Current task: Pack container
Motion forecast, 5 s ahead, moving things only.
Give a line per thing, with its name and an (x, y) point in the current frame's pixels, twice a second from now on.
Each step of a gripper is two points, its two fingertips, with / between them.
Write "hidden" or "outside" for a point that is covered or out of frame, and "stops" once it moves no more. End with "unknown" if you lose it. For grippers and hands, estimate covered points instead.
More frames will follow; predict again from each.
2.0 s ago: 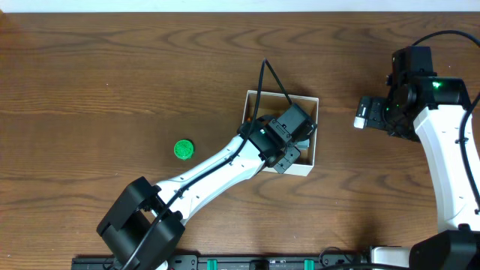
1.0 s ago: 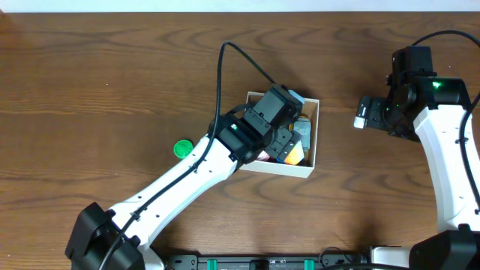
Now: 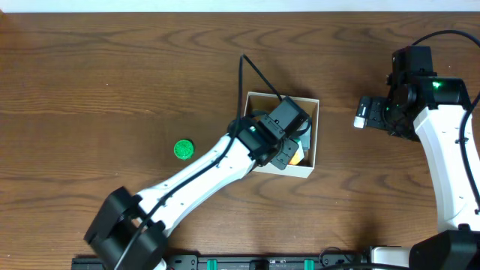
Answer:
green round toy: (184, 149) (184, 149) (184, 149) (184, 149) (184, 149) (184, 149) (184, 150) (185, 151) (198, 139) (253, 87) hidden
multicoloured puzzle cube: (291, 152) (300, 157) stops
robot's left gripper: (281, 147)/(281, 147) (290, 157)/(290, 157) (236, 117)/(272, 134) (140, 126)/(178, 114) (162, 151)/(195, 142) (167, 161)/(199, 154) (170, 154)/(197, 148) (176, 151)/(192, 148) (179, 140)/(196, 137) (260, 86)/(278, 96) (262, 103)/(276, 112)

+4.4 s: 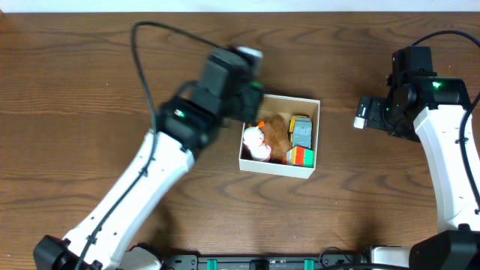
white cardboard box: (281, 135) (281, 135) (281, 135) (281, 135) (281, 135) (272, 134) (263, 134) stops
green round toy: (253, 87) hidden hidden hidden (257, 118) (247, 118) (238, 119) stops
multicoloured puzzle cube: (300, 157) (300, 157) (300, 157) (300, 157) (300, 157) (292, 155) (284, 154) stops
grey and yellow toy truck: (301, 132) (301, 132) (301, 132) (301, 132) (301, 132) (293, 130) (284, 129) stops
white and pink toy figure: (257, 142) (257, 142) (257, 142) (257, 142) (257, 142) (249, 142) (241, 143) stops
brown plush toy: (277, 137) (277, 137) (277, 137) (277, 137) (277, 137) (269, 137) (260, 137) stops
robot's left gripper: (249, 85)/(267, 93) (262, 101)/(277, 110) (251, 96)/(277, 112) (214, 87)/(248, 99) (127, 91)/(166, 86) (124, 91)/(162, 85) (124, 92)/(162, 86) (123, 86)/(163, 80) (118, 88)/(160, 82) (98, 137)/(146, 128) (119, 171)/(159, 162)
robot's right gripper: (360, 121)/(401, 131) (360, 121)/(401, 132) (360, 121)/(401, 132) (355, 120)/(396, 129) (341, 122)/(369, 127) (312, 132)/(333, 133) (299, 126)/(323, 126) (303, 106)/(338, 107) (325, 88)/(366, 89) (362, 121)/(407, 127) (351, 170)/(392, 178)

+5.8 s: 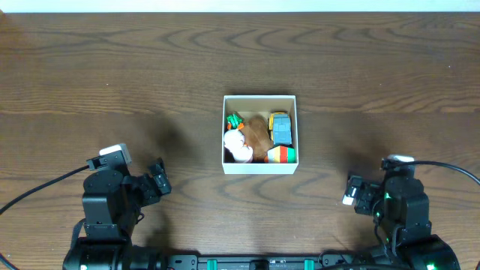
robot's left gripper: (120, 172)/(160, 161) (121, 172)/(160, 161) (121, 172)/(160, 161) (121, 172)/(160, 161) (121, 172)/(160, 161) (121, 173)/(160, 162) (125, 168)/(164, 162) (121, 150)/(162, 147) (124, 153)/(164, 151) stops
robot's right gripper: (349, 173)/(390, 181) (344, 171)/(386, 169) (335, 152)/(376, 145) (332, 156)/(372, 147) stops

